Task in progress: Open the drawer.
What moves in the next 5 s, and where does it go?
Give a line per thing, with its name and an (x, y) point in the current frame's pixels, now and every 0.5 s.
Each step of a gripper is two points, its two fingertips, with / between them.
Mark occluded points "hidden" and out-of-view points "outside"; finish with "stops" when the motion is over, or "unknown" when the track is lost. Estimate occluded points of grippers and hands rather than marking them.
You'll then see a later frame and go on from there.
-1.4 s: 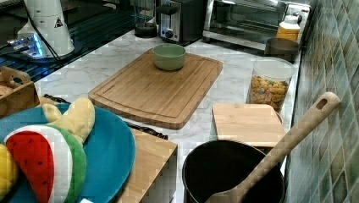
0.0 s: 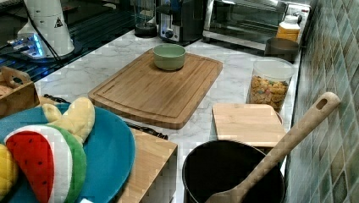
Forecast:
wooden drawer with black handle: (83, 154) (83, 154) (83, 154) (83, 154) (83, 154) (83, 154) (83, 154) (83, 154) (88, 149) (93, 143) (105, 130)
black robot gripper: (177, 26)/(199, 20) (138, 62)/(167, 52) (115, 88)/(148, 75) (117, 97)/(148, 84) (118, 106)/(148, 93) (104, 116)/(138, 106) (104, 122)/(135, 112) (104, 128)/(133, 118) (108, 125)/(137, 116) (112, 121)/(143, 113) (125, 109)/(154, 102)

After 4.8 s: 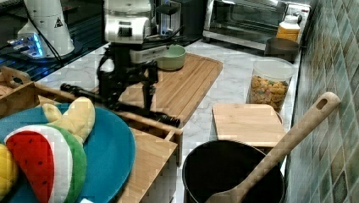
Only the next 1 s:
wooden drawer with black handle: (96, 139) (119, 116) (132, 102)
black robot gripper: (114, 118)/(147, 110) (140, 95)/(164, 89) (155, 82)/(175, 77)

